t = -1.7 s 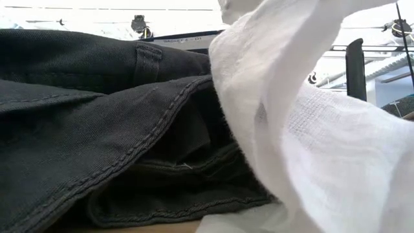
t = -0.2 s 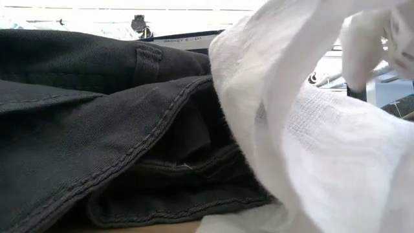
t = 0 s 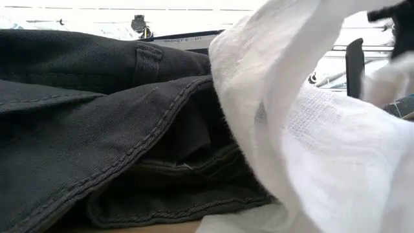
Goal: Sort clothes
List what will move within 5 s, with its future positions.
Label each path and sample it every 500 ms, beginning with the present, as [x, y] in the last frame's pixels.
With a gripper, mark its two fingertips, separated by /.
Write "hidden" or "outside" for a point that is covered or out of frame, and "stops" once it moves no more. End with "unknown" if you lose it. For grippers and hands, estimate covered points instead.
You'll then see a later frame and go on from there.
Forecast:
white shirt: [310, 123] [310, 123] [310, 123] [310, 123] [310, 123] [310, 123] [310, 123] [304, 117] [287, 109] [229, 86] [157, 54]
dark gray trousers: [126, 129] [126, 129] [126, 129] [126, 129] [126, 129] [126, 129] [126, 129] [126, 129] [127, 127] [131, 126] [135, 128]
left gripper: outside outside outside outside outside outside [164, 98]/[190, 90] [179, 60]/[186, 57] [176, 5]/[182, 3] outside outside

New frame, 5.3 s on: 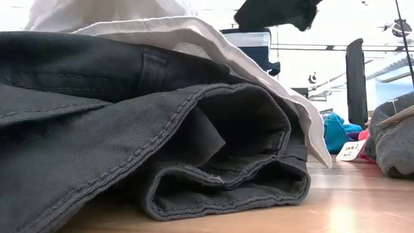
white shirt: [158, 52] [155, 52] [192, 57] [231, 63] [265, 68] [265, 68] [266, 70] [269, 84] [272, 97] stops

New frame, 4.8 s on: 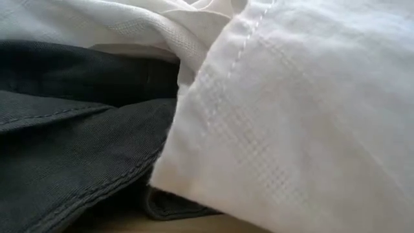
white shirt: [272, 98] [272, 98] [272, 100] [272, 102] [272, 104] [272, 106] [272, 109] stops

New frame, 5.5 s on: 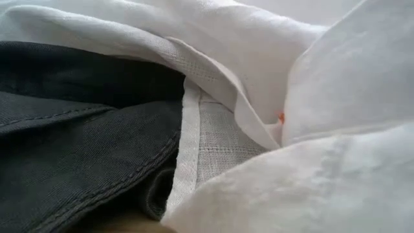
white shirt: [272, 110] [272, 110] [272, 110] [272, 110] [272, 110] [277, 106] [285, 100] [223, 54] [225, 61] [240, 65] [246, 65]

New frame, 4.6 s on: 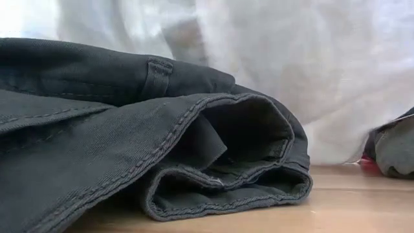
white shirt: [243, 65] [247, 66] [255, 72] [259, 74] [259, 72] [259, 74] [263, 82] [265, 88] [265, 90] stops
right gripper: outside outside [317, 42]/[327, 45] [309, 50]/[320, 54] [303, 43]/[318, 47] [301, 36]/[320, 39] outside outside [262, 68]/[294, 74] [264, 74]/[296, 80] [244, 87]/[270, 92]

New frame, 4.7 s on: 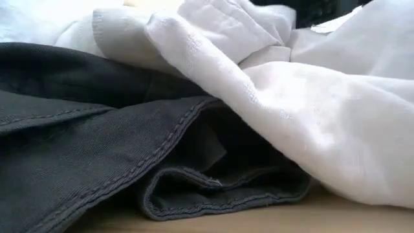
white shirt: [265, 91] [265, 93] [265, 96] [262, 93] [256, 79] [241, 36] [248, 6] [244, 5] [210, 10] hidden hidden
dark gray trousers: [135, 132] [126, 139] [117, 145] [130, 151] [152, 155] stops
left gripper: outside outside outside outside outside outside [122, 34]/[125, 28] [132, 41]/[135, 35] [140, 47]/[144, 41] [144, 52]/[147, 46] [147, 56]/[151, 51]
right gripper: [265, 78]/[298, 84] [230, 92]/[252, 98] [194, 107]/[207, 111] [208, 84]/[217, 87] [246, 45]/[256, 47] outside outside outside outside outside [217, 42]/[249, 45]

